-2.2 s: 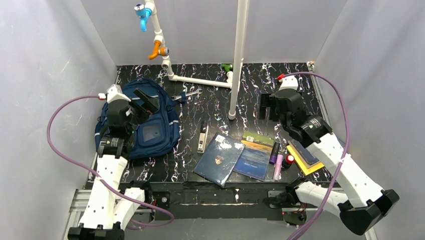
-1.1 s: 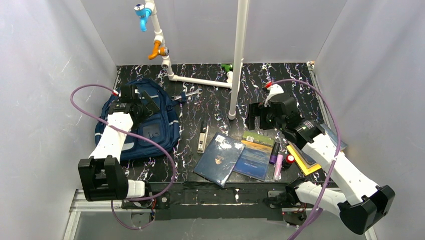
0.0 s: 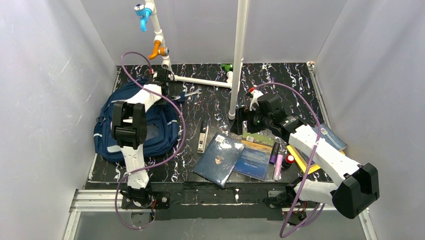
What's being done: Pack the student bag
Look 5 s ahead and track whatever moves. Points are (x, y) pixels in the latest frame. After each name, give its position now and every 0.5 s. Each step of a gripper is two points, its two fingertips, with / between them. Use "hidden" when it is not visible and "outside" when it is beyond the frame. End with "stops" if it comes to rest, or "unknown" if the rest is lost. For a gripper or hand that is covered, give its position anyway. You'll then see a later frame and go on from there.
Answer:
navy blue backpack: (136, 121) (132, 128) (145, 132) (150, 130) (151, 129) (151, 129) (151, 126) (150, 121) (154, 119) (163, 119) (165, 120)
left gripper: (169, 88)/(165, 90) (158, 105)/(155, 106) (161, 122)/(158, 123) (164, 122)/(162, 124) (165, 122)/(163, 125) (166, 122)/(163, 125) (151, 100)/(146, 106) (131, 73)/(125, 84) (121, 59)/(113, 70) (118, 55)/(111, 66) (141, 71)/(138, 78)
right gripper: (234, 133)/(249, 132) (224, 140)/(239, 138) (194, 120)/(206, 129) (185, 109)/(197, 117) (180, 99)/(189, 107) (178, 94)/(185, 103) (172, 91)/(178, 97) (165, 88)/(169, 92) (167, 87)/(170, 90) (176, 89)/(178, 91) (177, 89)/(179, 91)

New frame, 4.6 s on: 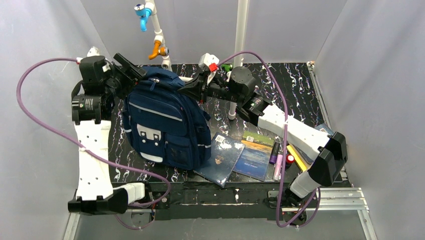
left gripper: (118, 55)/(111, 65) (144, 74)/(142, 80) (152, 78)/(149, 83) (152, 81)/(150, 85) (151, 83)/(149, 87) (150, 85)/(148, 88) (148, 88)/(146, 90) (148, 89)/(147, 91) (151, 89)/(149, 91) (148, 88)/(146, 90) (145, 87)/(144, 89)
right gripper: (177, 89)/(179, 91) (177, 89)/(179, 91) (177, 89)/(179, 91) (182, 88)/(190, 97) (171, 94)/(182, 108) (151, 105)/(162, 121) (148, 102)/(159, 119) (149, 98)/(160, 117) (154, 99)/(164, 117) (170, 108)/(181, 124) (187, 117)/(199, 132)

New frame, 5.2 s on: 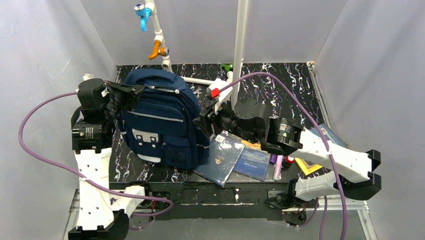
right gripper: (194, 121)/(207, 135) (187, 124)/(196, 130) (185, 101)/(193, 108) (179, 99)/(189, 105) (177, 95)/(186, 100) (178, 92)/(183, 96) (180, 92)/(184, 95) (179, 91)/(183, 94) (196, 103)/(200, 108) (176, 101)/(188, 115) (171, 103)/(182, 116)

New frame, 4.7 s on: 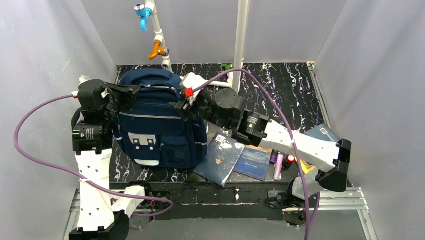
navy blue backpack: (159, 119) (159, 119) (159, 119) (159, 120) (161, 123) (161, 125) (162, 127) (161, 127) (157, 122) stops
left gripper: (140, 86)/(139, 89) (141, 86)/(139, 89) (141, 86)/(139, 89) (144, 83)/(142, 90) (159, 78)/(154, 93) (174, 86)/(171, 93) (175, 92)/(172, 95) (172, 91)/(170, 94) (161, 84)/(159, 87) stops
right gripper: (170, 104)/(184, 119) (171, 102)/(182, 114) (172, 101)/(180, 110) (174, 103)/(179, 109) (177, 105)/(181, 110) (178, 106)/(183, 112) (177, 104)/(186, 116) (177, 107)/(188, 120) (172, 109)/(185, 125) (170, 102)/(183, 117) (168, 96)/(181, 110)

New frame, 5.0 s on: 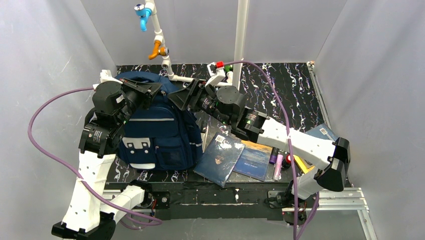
left gripper: (162, 84)/(160, 88) (162, 84)/(160, 88) (162, 84)/(160, 88) (161, 84)/(159, 88) (161, 84)/(159, 87) (161, 84)/(159, 87) (161, 85)/(159, 88) (161, 86)/(159, 89) (165, 87)/(163, 90) (171, 88)/(168, 91) (151, 76)/(147, 84)
right gripper: (168, 95)/(181, 109) (164, 101)/(178, 114) (160, 106)/(175, 119) (155, 104)/(171, 118) (156, 101)/(170, 115) (164, 105)/(175, 115) (177, 112)/(183, 117) (185, 127)/(189, 129) (185, 120)/(193, 129) (180, 100)/(190, 115) (180, 98)/(185, 109)

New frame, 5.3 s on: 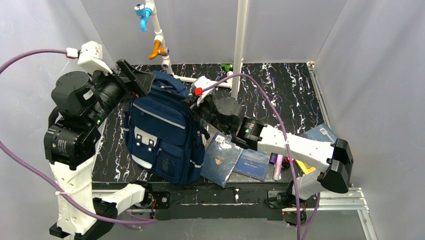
navy blue backpack: (164, 128) (163, 129) (162, 130) (161, 130) (161, 130) (163, 131) (163, 132) (167, 135) (170, 138) (172, 138) (173, 136)
left gripper: (121, 62)/(114, 74) (168, 80)/(162, 91) (172, 91)/(163, 101) (171, 93)/(162, 103) (163, 91)/(156, 101) (158, 91)/(152, 102) (168, 91)/(161, 101) (148, 91)/(143, 97) (132, 95)/(129, 100) (123, 95)/(119, 103) (131, 81)/(124, 93)
right gripper: (183, 100)/(187, 105) (182, 101)/(186, 106) (183, 102)/(187, 107) (182, 103)/(186, 107) (181, 104)/(185, 108) (185, 104)/(189, 108) (185, 104)/(189, 108) (194, 110)/(198, 113) (202, 113)/(205, 116) (203, 109)/(206, 113) (202, 107)/(205, 111)

